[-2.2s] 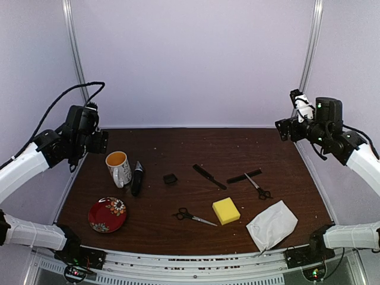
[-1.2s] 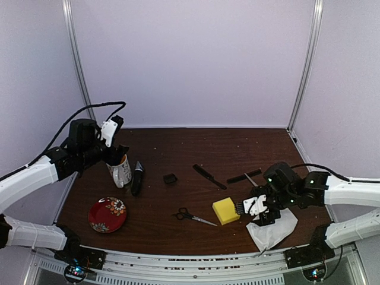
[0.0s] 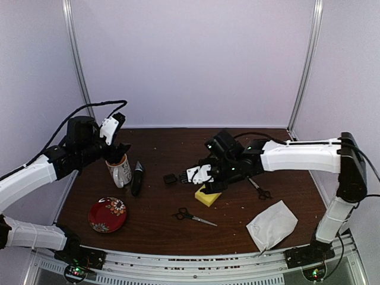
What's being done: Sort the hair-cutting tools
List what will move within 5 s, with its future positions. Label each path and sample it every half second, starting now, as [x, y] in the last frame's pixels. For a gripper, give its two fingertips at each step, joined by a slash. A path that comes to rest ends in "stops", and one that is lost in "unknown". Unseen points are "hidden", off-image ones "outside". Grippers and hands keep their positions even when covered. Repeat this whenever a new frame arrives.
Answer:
white zippered pouch: [272, 226] [272, 226] [272, 226] [271, 225] [266, 223] [254, 219] [239, 216] stops
robot's left gripper: [117, 136]/[131, 146] [121, 135]/[134, 145] [122, 137]/[134, 147] [121, 137]/[134, 148] [121, 137]/[134, 147] [122, 137]/[134, 148] [122, 136]/[134, 146] [172, 175]/[178, 189] [195, 224]/[199, 238] [206, 227]/[208, 234] [207, 228]/[209, 232]
robot's right gripper: [202, 190]/[199, 172] [259, 217]/[255, 206] [275, 242]/[268, 234] [266, 254]/[259, 248] [257, 253]/[257, 253] [221, 233]/[221, 233] [215, 229]/[209, 219] [251, 214]/[249, 203] [267, 213]/[267, 203] [273, 228]/[270, 216] [268, 225]/[265, 216]

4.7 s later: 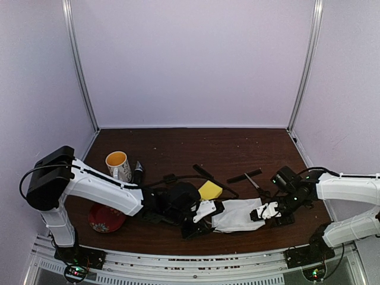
white zippered pouch: [239, 216] [238, 216] [236, 214] [240, 211] [245, 208] [250, 205] [250, 200] [246, 196] [244, 195] [242, 195] [242, 192]
robot's left gripper: [207, 227]/[209, 233] [207, 228]/[209, 232] [207, 227]/[208, 229] [207, 218]/[207, 219] [214, 213]/[214, 213] [220, 207]/[220, 208] [230, 200]/[230, 200] [231, 198]/[231, 198] [232, 199]/[232, 199] [231, 200]/[232, 200] [229, 201]/[229, 201]
robot's right gripper: [270, 226]/[268, 216] [265, 224]/[263, 217] [267, 221]/[267, 221] [286, 222]/[286, 222] [279, 208]/[279, 202] [258, 211]/[257, 199] [254, 204]/[255, 187] [255, 201]/[257, 185] [253, 201]/[255, 187] [252, 189]/[253, 185] [253, 184]/[253, 184]

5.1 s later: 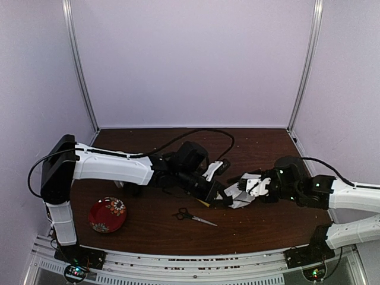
white zippered pouch: [243, 191] [246, 199] [248, 205] [248, 204] [242, 198] [240, 196] [238, 195] [243, 196] [246, 202] stops
robot's left gripper: [227, 201]/[228, 201] [222, 198]/[226, 201] [219, 203]/[228, 206] [225, 206]/[229, 207] [229, 203]/[229, 203] [229, 203]/[229, 203] [227, 202]/[227, 202] [220, 202]/[222, 202] [181, 176]/[198, 184] [141, 171]/[157, 177] [133, 165]/[149, 171]
robot's right gripper: [253, 182]/[253, 182] [259, 193]/[259, 193] [261, 194]/[261, 194] [260, 193]/[260, 193] [259, 200]/[260, 192] [255, 199]/[257, 187] [254, 194]/[255, 186] [257, 185]/[257, 185] [261, 194]/[261, 194] [259, 190]/[259, 190] [258, 192]/[258, 191]

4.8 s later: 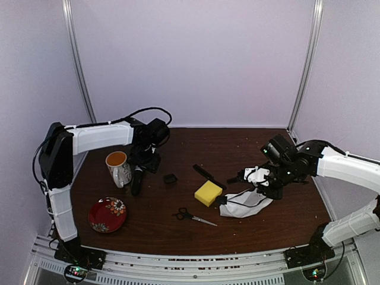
white zippered pouch: [246, 203] [245, 204] [244, 205] [244, 206] [244, 206] [242, 209] [240, 214] [237, 217] [237, 216] [238, 215] [239, 213]
black hair clipper: [137, 179] [137, 179] [137, 179] [140, 182] [151, 181] [178, 172] [212, 174] [241, 193] [244, 203] [238, 209] hidden
robot's left gripper: [137, 164]/[153, 170] [134, 164]/[149, 170] [137, 169]/[151, 175] [143, 176]/[152, 181] [148, 181]/[155, 184] [186, 156]/[193, 163] [236, 163]/[240, 177] [260, 177]/[262, 191] [259, 190]/[261, 204] [249, 198]/[250, 211] [243, 203]/[244, 215]
robot's right gripper: [258, 191]/[258, 191] [257, 193]/[257, 193] [257, 195]/[257, 195] [256, 196]/[256, 196] [256, 197]/[256, 196] [256, 197]/[256, 197] [251, 202]/[251, 202] [249, 206]/[249, 206] [250, 206]/[250, 206] stops

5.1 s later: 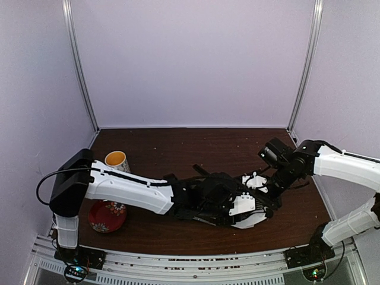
white zippered pouch: [239, 213] [238, 214] [235, 214] [235, 214] [235, 214] [235, 213] [236, 211] [236, 211] [236, 209] [232, 209] [229, 209]
robot's left gripper: [243, 204]/[244, 215] [240, 204]/[241, 216] [237, 204]/[239, 215] [237, 204]/[239, 215] [238, 205]/[240, 216] [237, 205]/[239, 216] [233, 207]/[233, 218] [232, 213]/[230, 224] [234, 214]/[231, 225] [232, 216]/[230, 227] [232, 217]/[230, 227]
robot's right gripper: [252, 208]/[252, 208] [256, 204]/[257, 197] [269, 213]/[269, 203] [264, 220]/[265, 210] [260, 219]/[260, 214] [260, 218]/[259, 217] [263, 216]/[263, 216] [264, 217]/[264, 217] [266, 216]/[266, 215] [259, 208]/[259, 201] [245, 208]/[243, 196]

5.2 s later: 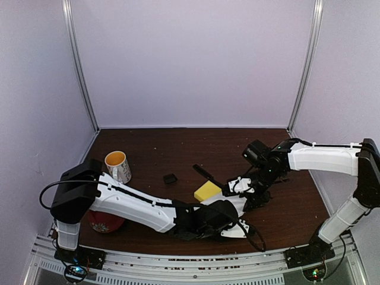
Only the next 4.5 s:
yellow sponge: [208, 193] [208, 193] [208, 193] [208, 193] [208, 193] [211, 189] [214, 185] stops
white zippered pouch: [227, 210] [225, 210] [228, 210] [230, 211] [231, 212] [232, 210] [236, 207] stops
robot's left gripper: [232, 217]/[230, 227] [232, 216]/[230, 227] [229, 213]/[227, 224] [228, 204]/[227, 215] [228, 207]/[226, 217] [228, 205]/[227, 219] [223, 194]/[225, 210] [205, 204]/[211, 218] [203, 211]/[208, 221] [209, 214]/[211, 219]
robot's right gripper: [244, 211]/[241, 197] [243, 213]/[239, 200] [242, 207]/[242, 206] [247, 213]/[247, 213] [249, 213]/[249, 213] [248, 211]/[248, 211] [251, 211]/[251, 211] [260, 207]/[261, 197] [271, 216]/[273, 206] [269, 219]/[269, 213]

